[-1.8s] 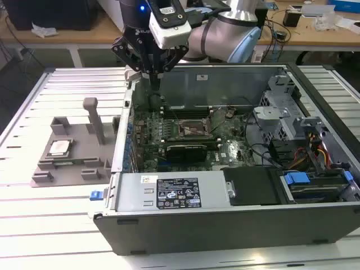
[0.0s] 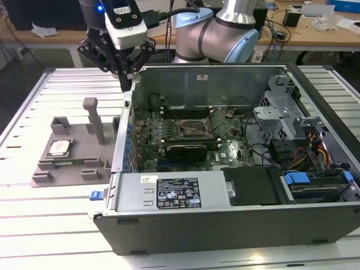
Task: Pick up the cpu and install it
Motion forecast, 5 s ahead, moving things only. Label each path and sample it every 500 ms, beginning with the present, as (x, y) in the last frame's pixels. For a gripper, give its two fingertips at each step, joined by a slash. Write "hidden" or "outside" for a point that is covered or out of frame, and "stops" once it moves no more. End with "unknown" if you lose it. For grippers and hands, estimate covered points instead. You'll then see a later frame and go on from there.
gripper: (128, 88)/(128, 88) (125, 88)/(124, 88) (121, 88)/(121, 88) (119, 88)/(119, 88) (116, 88)/(115, 88) (112, 88)/(112, 88) (107, 88)/(107, 88) (100, 89)/(100, 89) (93, 89)/(92, 89) (83, 89)/(83, 89) (74, 89)/(74, 89)

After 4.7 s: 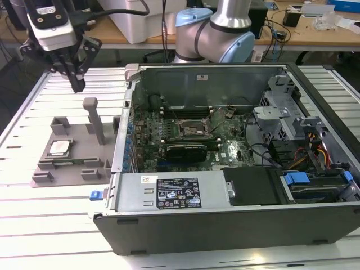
gripper: (80, 89)/(80, 89) (69, 89)/(68, 89) (58, 89)/(58, 89) (47, 89)/(47, 89) (39, 89)/(39, 89) (33, 90)/(33, 90) (27, 90)/(27, 90) (23, 90)/(23, 90) (23, 90)/(23, 90) (23, 90)/(23, 90) (28, 90)/(17, 90)

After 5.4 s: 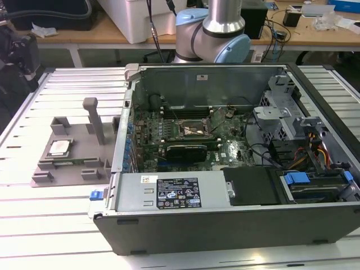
gripper: (34, 89)/(10, 89) (36, 89)/(6, 88) (36, 90)/(6, 90) (39, 93)/(9, 94) (41, 97)/(11, 98) (43, 102)/(14, 103) (45, 107)/(17, 107) (47, 110)/(19, 111) (48, 112)/(20, 113) (49, 114)/(22, 115) (50, 116)/(23, 117)

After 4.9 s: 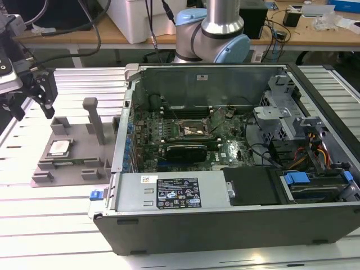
gripper: (50, 116)/(23, 117) (51, 118)/(24, 119) (52, 119)/(25, 120) (53, 121)/(26, 122) (53, 122)/(27, 123) (54, 124)/(28, 125) (55, 126)/(29, 127) (56, 127)/(30, 128) (57, 129)/(31, 130) (57, 130)/(32, 131) (59, 131)/(33, 132)

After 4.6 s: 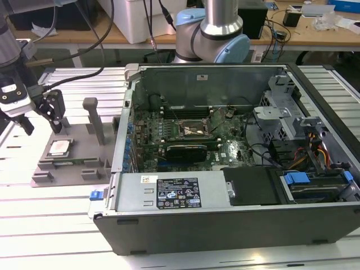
gripper: (58, 131)/(32, 132) (59, 131)/(33, 132) (61, 132)/(36, 133) (63, 133)/(39, 135) (65, 136)/(40, 137) (65, 139)/(42, 141) (67, 142)/(43, 144) (68, 144)/(45, 146) (69, 145)/(47, 147) stops

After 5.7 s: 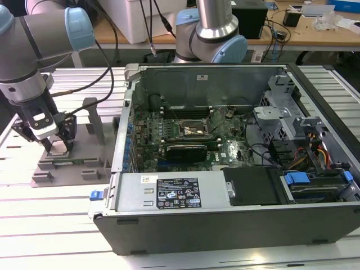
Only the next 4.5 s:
square silver CPU: (59, 147) (59, 147) (59, 147) (56, 144) (54, 140) (50, 134) (46, 127) (42, 121) (38, 114) (32, 104)
gripper: (69, 148)/(50, 149) (68, 148)/(51, 150) (68, 148)/(51, 150) (67, 145)/(48, 146) (64, 140)/(46, 142) (62, 135)/(42, 136) (58, 128)/(38, 129) (55, 121)/(34, 123) (51, 112)/(29, 114) (45, 101)/(23, 103)

